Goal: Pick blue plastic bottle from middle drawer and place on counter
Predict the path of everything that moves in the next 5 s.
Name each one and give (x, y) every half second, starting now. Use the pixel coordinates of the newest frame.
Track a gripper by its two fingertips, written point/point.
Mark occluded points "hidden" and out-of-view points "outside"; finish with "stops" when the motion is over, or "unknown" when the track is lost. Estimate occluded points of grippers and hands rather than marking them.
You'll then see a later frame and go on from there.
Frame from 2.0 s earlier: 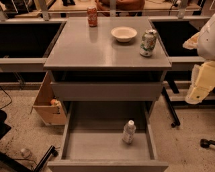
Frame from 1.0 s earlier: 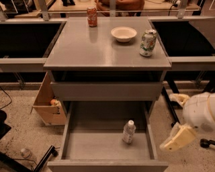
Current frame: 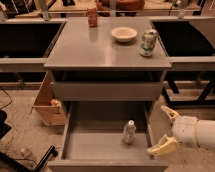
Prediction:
clear plastic water bottle: (129, 132) (129, 132) (129, 132) (129, 132) (129, 132) (129, 132) (128, 133) (128, 133) (126, 132) (125, 131) (125, 122)
robot gripper with yellow fingers: (148, 151)/(162, 107) (145, 145)/(157, 106) (143, 142)/(152, 106) (141, 141)/(148, 107) (138, 143)/(143, 110) (132, 146)/(137, 114) (126, 144)/(130, 118) (122, 140)/(124, 120) (120, 136)/(123, 122) (119, 132)/(122, 122) (118, 124)/(121, 113)

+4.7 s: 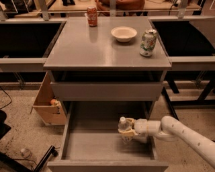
clear plastic water bottle: (125, 129) (126, 117) (127, 101) (127, 77) (116, 50) (102, 31) (85, 29) (84, 35) (84, 38) stops
robot gripper with yellow fingers: (119, 131)/(121, 120) (119, 119)/(121, 107) (119, 103)/(122, 90) (117, 79)/(122, 65) (106, 51)/(111, 38) (92, 31)/(97, 19) (75, 26)/(80, 17) (75, 32)/(80, 25) (75, 35)/(80, 28) (74, 37)/(80, 28) (73, 41)/(80, 29)

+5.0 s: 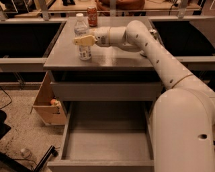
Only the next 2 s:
robot gripper with yellow fingers: (73, 41)/(80, 29) (74, 44)/(81, 28) (73, 38)/(81, 19) (78, 23)/(87, 4) (94, 11)/(100, 0)

